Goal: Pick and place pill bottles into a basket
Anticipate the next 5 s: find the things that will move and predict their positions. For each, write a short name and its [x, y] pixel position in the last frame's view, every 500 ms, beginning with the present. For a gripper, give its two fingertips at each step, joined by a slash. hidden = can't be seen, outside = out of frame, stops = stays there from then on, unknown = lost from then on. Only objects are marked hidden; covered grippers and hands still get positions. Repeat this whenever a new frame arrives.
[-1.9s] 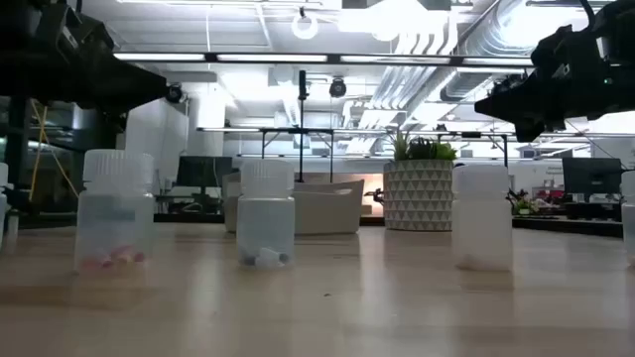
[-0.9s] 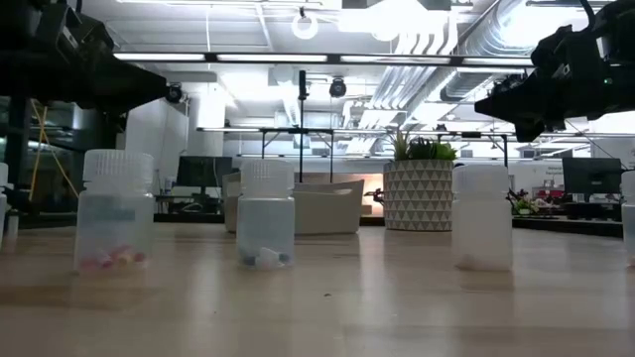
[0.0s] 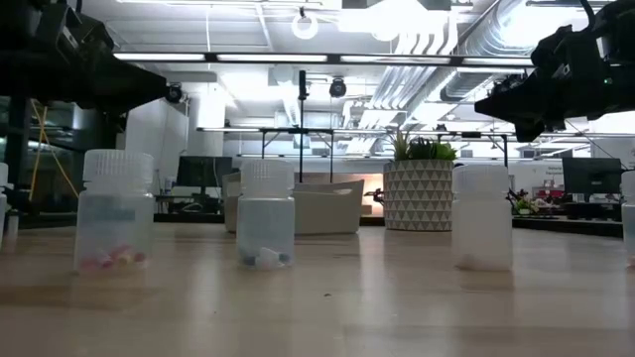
robot's right gripper: [474, 109]/[474, 109] [474, 109]/[474, 109] [474, 109]/[474, 109] [473, 109]/[473, 109] [475, 98]/[475, 98] outside/[471, 23] outside/[481, 12] [615, 46]/[563, 86] outside/[605, 143] outside/[608, 170] outside/[623, 196]

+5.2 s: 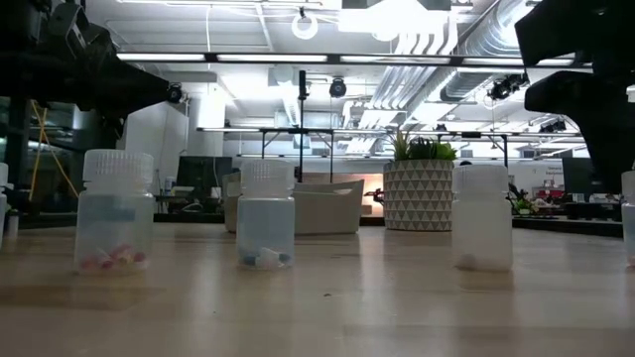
clear pill bottle with reddish pills: [633, 218] [633, 218] [629, 207] [544, 143] [436, 101] [346, 95] [319, 127] [332, 184] [338, 206] [340, 210] [341, 210]
robot's right gripper: outside/[617, 195] outside outside [585, 130]/[557, 138] [390, 108]/[389, 112] [324, 92]/[327, 95] [318, 132]/[322, 136] [329, 178]/[333, 181] [333, 200]/[336, 201] [336, 202]/[341, 204] [314, 146]/[322, 151]

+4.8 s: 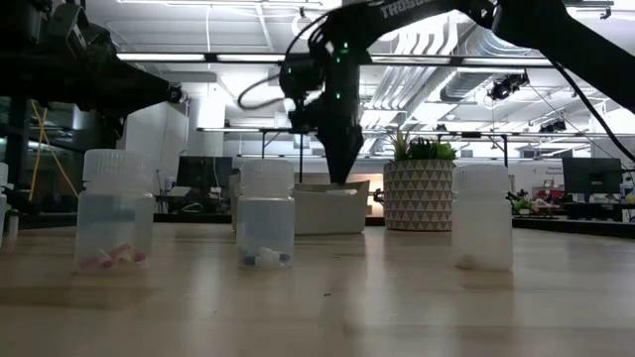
white pill bottle: [482, 218] [482, 218] [482, 218] [482, 218] [482, 218] [482, 218] [482, 218] [482, 218] [422, 169] [350, 144] [305, 135]
robot's right gripper: [335, 182]/[340, 184] [297, 76]/[303, 89] [400, 44]/[384, 76] [441, 60]/[415, 91] [477, 104]/[437, 136] [490, 158]/[448, 178] [497, 185]/[455, 200] [493, 199]/[458, 211] [415, 151]/[401, 161] [308, 127]/[313, 132] [309, 136]/[315, 141]

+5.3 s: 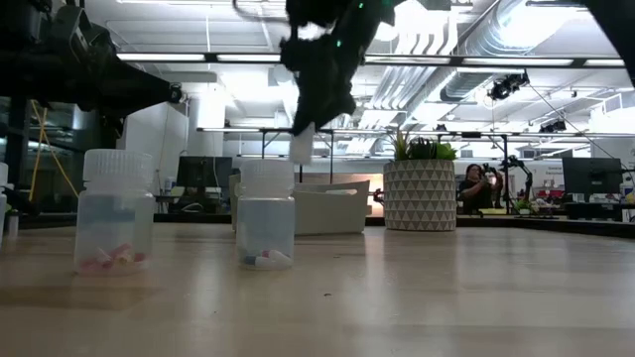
white pill bottle: [303, 142] [305, 178] [303, 204] stops
robot's right gripper: [297, 137]/[303, 141] [295, 172]/[302, 173] [294, 197]/[301, 199] [291, 182]/[303, 186] [261, 57]/[268, 70] [309, 76]/[313, 89] outside outside outside outside outside

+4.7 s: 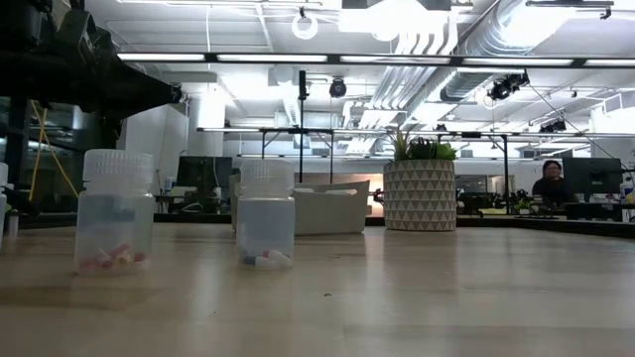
clear pill bottle with yellow pills: hidden hidden hidden hidden [397, 89] [360, 114] [328, 144] [331, 173] [331, 199] [330, 207] [330, 209]
robot's right gripper: outside outside outside outside [508, 90]/[487, 99] [323, 82]/[323, 83] [327, 140]/[326, 142] [330, 168]/[329, 170] [328, 192]/[327, 192] [330, 192]/[327, 193] [286, 79]/[286, 89]

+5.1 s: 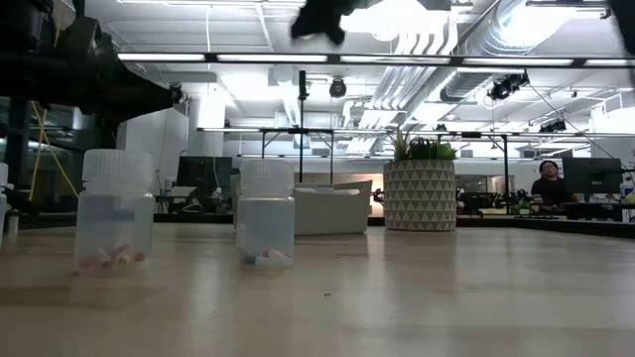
robot's left gripper: [171, 104]/[171, 93] [170, 105]/[171, 95] [170, 105]/[171, 95] [170, 61]/[169, 47] outside outside outside [69, 81]/[4, 53] [53, 149]/outside [26, 199]/outside [17, 221]/outside
robot's right gripper: [289, 29]/[289, 38] [389, 13]/[389, 14] [472, 48]/[472, 48] [485, 51]/[484, 53] [483, 58]/[483, 59] [482, 68]/[482, 69] [482, 81]/[482, 81] [483, 92]/[483, 92] [484, 98]/[484, 98] stops

